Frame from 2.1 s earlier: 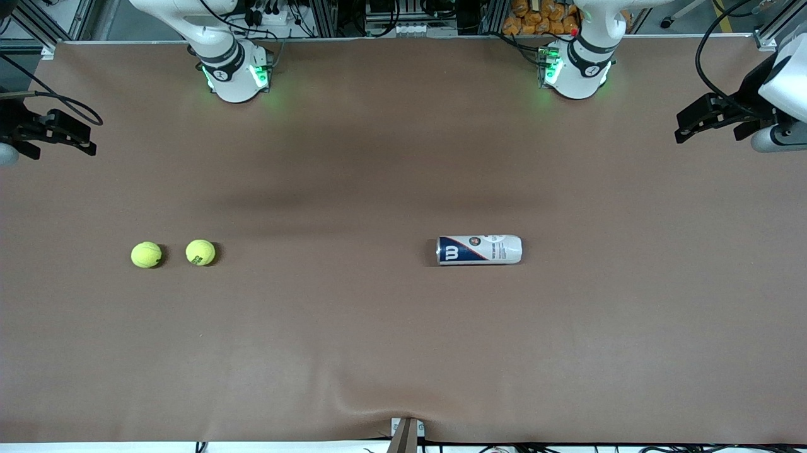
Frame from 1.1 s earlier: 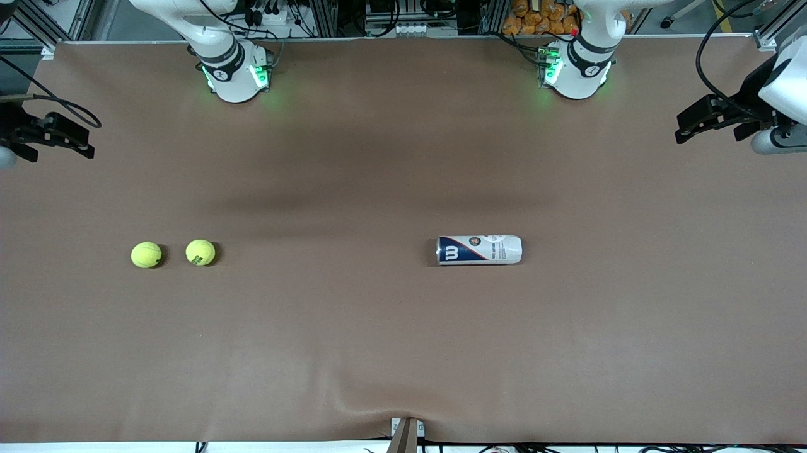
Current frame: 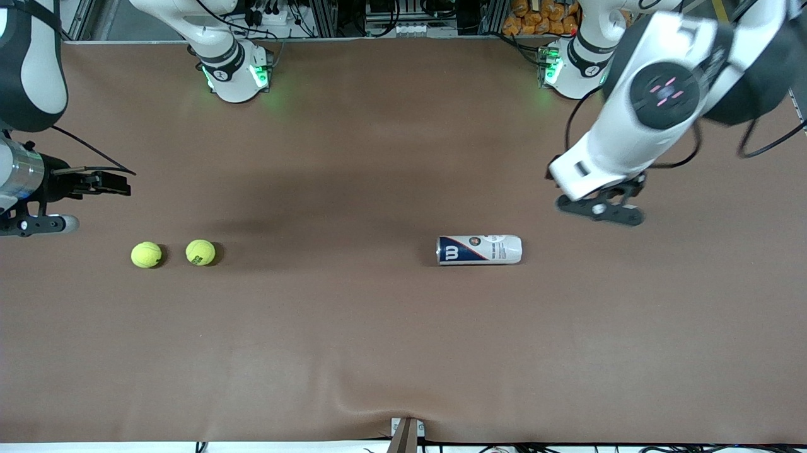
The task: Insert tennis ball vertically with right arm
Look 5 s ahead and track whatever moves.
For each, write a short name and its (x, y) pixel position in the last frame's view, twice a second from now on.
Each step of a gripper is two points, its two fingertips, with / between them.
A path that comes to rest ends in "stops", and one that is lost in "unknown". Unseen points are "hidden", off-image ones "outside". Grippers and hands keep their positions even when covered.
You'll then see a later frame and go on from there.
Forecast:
yellow tennis ball with logo: (200, 253) (200, 253) (200, 253) (200, 253) (200, 253) (200, 253) (200, 253) (201, 253) (183, 251) (144, 246) (106, 229)
robot's left gripper: (559, 185)/(607, 194) (527, 197)/(564, 217) (525, 205)/(549, 236) (511, 216)/(526, 248) (505, 225)/(514, 258) (503, 229)/(509, 263) stops
robot's right gripper: (83, 194)/(128, 191) (108, 206)/(149, 203) (128, 224)/(166, 220) (145, 238)/(181, 235) (160, 243)/(194, 239) (173, 245)/(206, 245) (182, 246)/(215, 246) (186, 248)/(218, 248) (186, 252)/(209, 252) (137, 247)/(165, 247) (92, 221)/(124, 224)

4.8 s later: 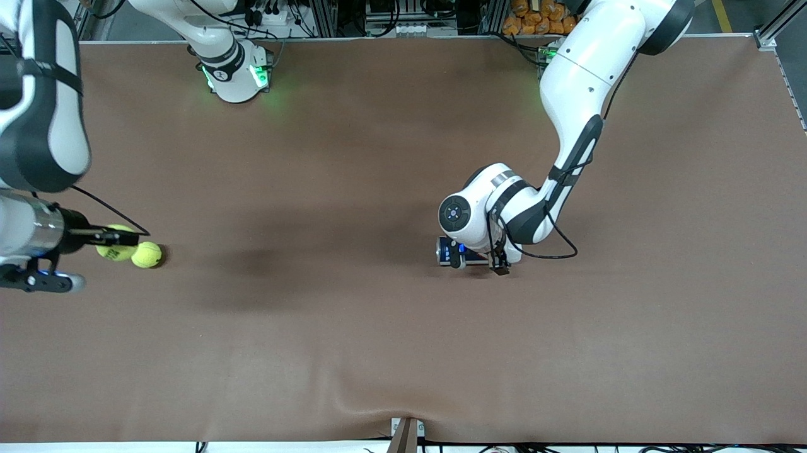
yellow tennis ball with logo: (117, 243) (82, 201) (87, 198) (86, 200) (85, 201) (83, 203) (83, 203) (84, 204) (86, 204) (91, 207) (118, 217)
white and blue tennis ball can: (479, 250) (479, 250) (479, 250) (479, 250) (479, 251) (478, 252) (450, 249) (416, 254) (382, 253) (355, 246) (348, 243)
robot's left gripper: (501, 234)/(507, 265) (501, 234)/(507, 265) (502, 236)/(508, 265) (503, 237)/(508, 264) (503, 238)/(507, 264) (501, 239)/(507, 263) (474, 238)/(480, 262) (437, 247)/(445, 271) (401, 251)/(412, 274) (370, 246)/(383, 268) (352, 245)/(366, 267)
robot's right gripper: (105, 237)/(136, 240) (67, 191)/(102, 195) (74, 192)/(108, 195) (73, 194)/(106, 197) (69, 194)/(102, 198) (70, 196)/(103, 200) (71, 196)/(104, 200) (71, 197)/(104, 201) (72, 197)/(105, 201) (77, 201)/(110, 204) (106, 209)/(137, 215)

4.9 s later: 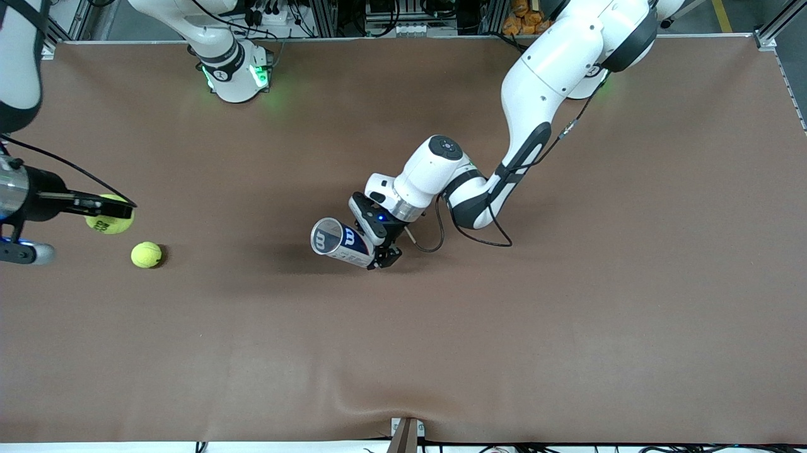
yellow tennis ball with logo: (110, 214) (159, 234) (210, 242) (262, 242) (306, 233) (325, 233) (344, 234) (354, 239) (361, 247) (363, 250) (368, 253)
robot's right gripper: (99, 208)/(130, 212) (150, 225)/(179, 236) (198, 235)/(224, 249) (259, 229)/(284, 245) (302, 218)/(325, 234) (327, 218)/(350, 234) (334, 216)/(357, 231) (331, 209)/(364, 232) (303, 211)/(338, 232) (192, 223)/(231, 242) (89, 233)/(132, 242)

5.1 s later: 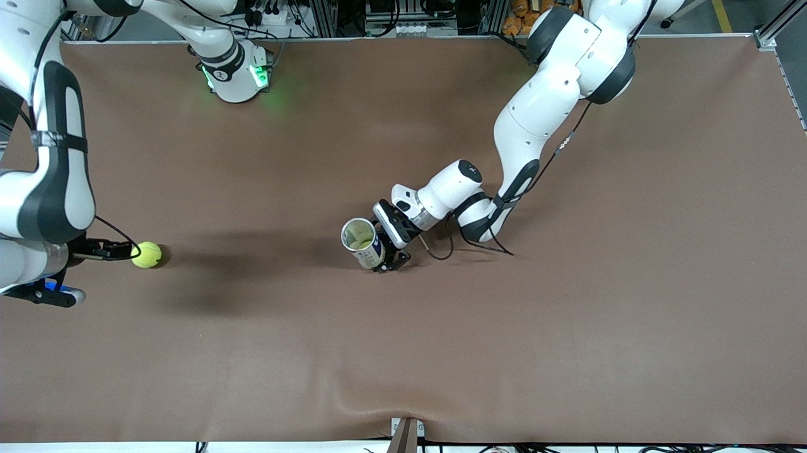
yellow tennis ball: (146, 254) (146, 254) (146, 254) (145, 254) (136, 254) (144, 248) (206, 240) (281, 236) (355, 234) (363, 236) (362, 237)
robot's right gripper: (86, 235)/(128, 244) (101, 248)/(140, 248) (114, 251)/(149, 249) (121, 252)/(155, 251) (124, 252)/(147, 252) (122, 246)/(148, 247) (193, 233)/(220, 240) (280, 218)/(305, 230) (354, 219)/(377, 233) stops

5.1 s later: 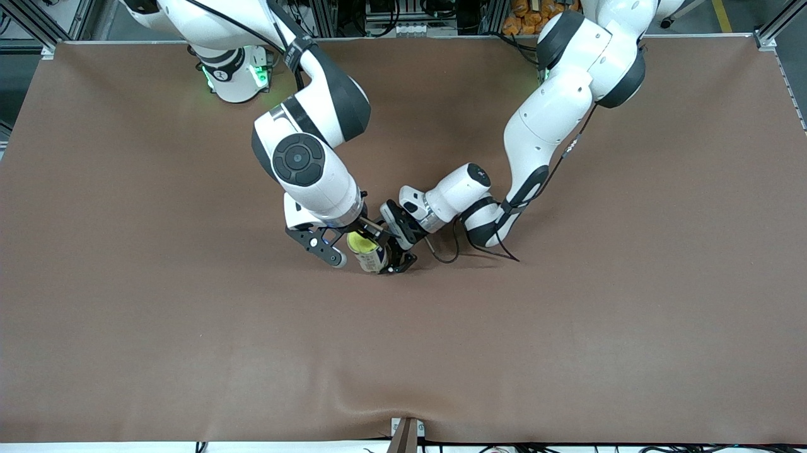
robot's left gripper: (365, 245)/(381, 272) (365, 244)/(381, 272) (367, 241)/(383, 269) (378, 240)/(395, 269) (383, 238)/(401, 267) (380, 224)/(399, 256) (376, 216)/(398, 250) (356, 198)/(383, 234) (326, 197)/(361, 231) (319, 196)/(362, 221) (373, 195)/(422, 206)
robot's right gripper: (350, 221)/(378, 240) (346, 220)/(378, 242) (294, 214)/(329, 237) (120, 209)/(159, 226) outside/(44, 209) outside/(41, 208) (2, 202)/(58, 202) (6, 200)/(62, 199) (48, 211)/(102, 207) (28, 183)/(82, 181) (13, 166)/(66, 170)

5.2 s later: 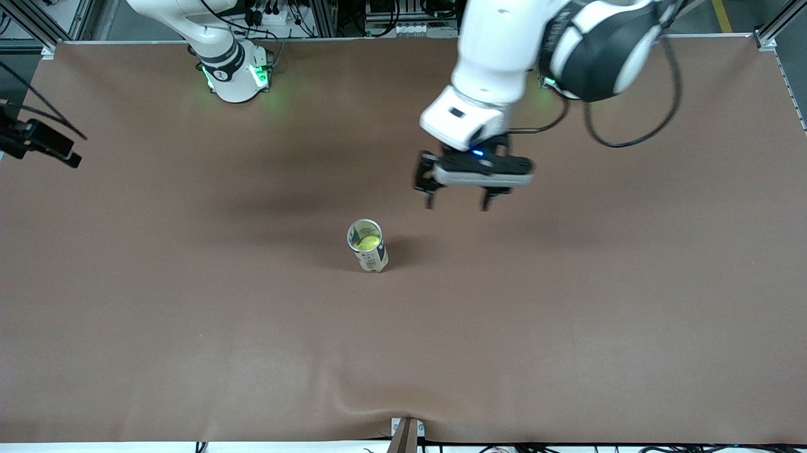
robot's left gripper: (430, 207)/(481, 208) (533, 215)/(580, 201) (570, 211)/(617, 197) (595, 210)/(643, 199) (662, 186)/(714, 180) (671, 156)/(724, 151) (668, 136)/(721, 131) (670, 144)/(724, 139) (668, 146)/(722, 142) (662, 151)/(715, 147) (662, 150)/(716, 148)

